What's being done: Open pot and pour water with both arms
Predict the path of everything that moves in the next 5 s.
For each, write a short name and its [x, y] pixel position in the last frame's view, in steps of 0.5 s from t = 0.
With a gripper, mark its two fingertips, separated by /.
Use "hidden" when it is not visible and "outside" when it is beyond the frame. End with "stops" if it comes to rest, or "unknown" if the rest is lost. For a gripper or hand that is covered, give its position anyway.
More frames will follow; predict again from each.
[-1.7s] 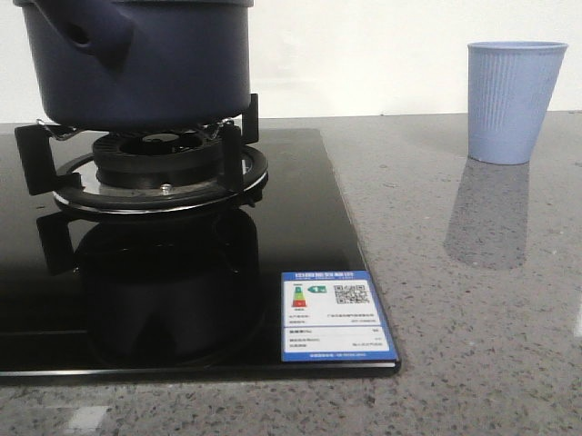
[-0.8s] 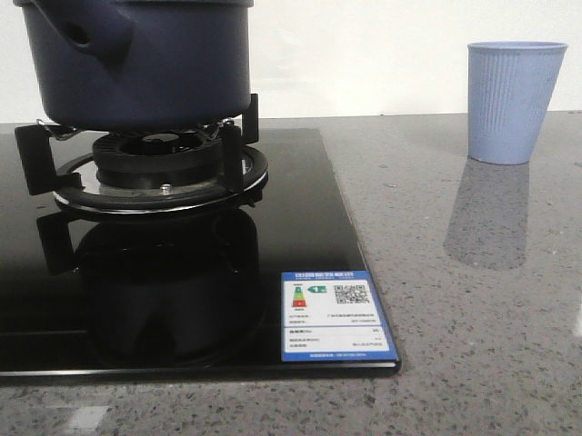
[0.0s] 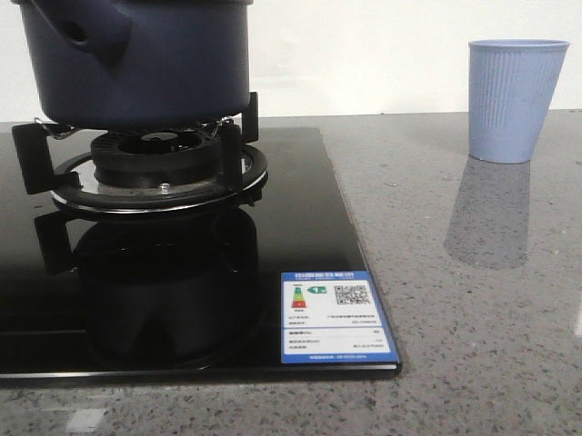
black robot gripper: outside outside outside outside outside outside outside outside outside [491, 112]/[568, 98] [477, 124]/[553, 114]

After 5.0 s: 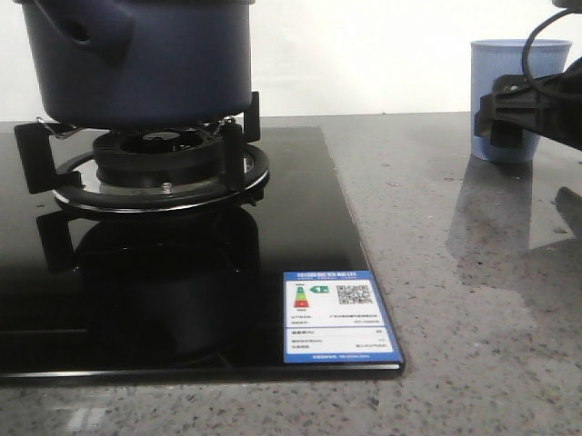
black robot gripper: [477, 124]/[553, 114] [469, 117]/[545, 109] [460, 109]/[538, 104] outside outside outside outside outside outside outside outside

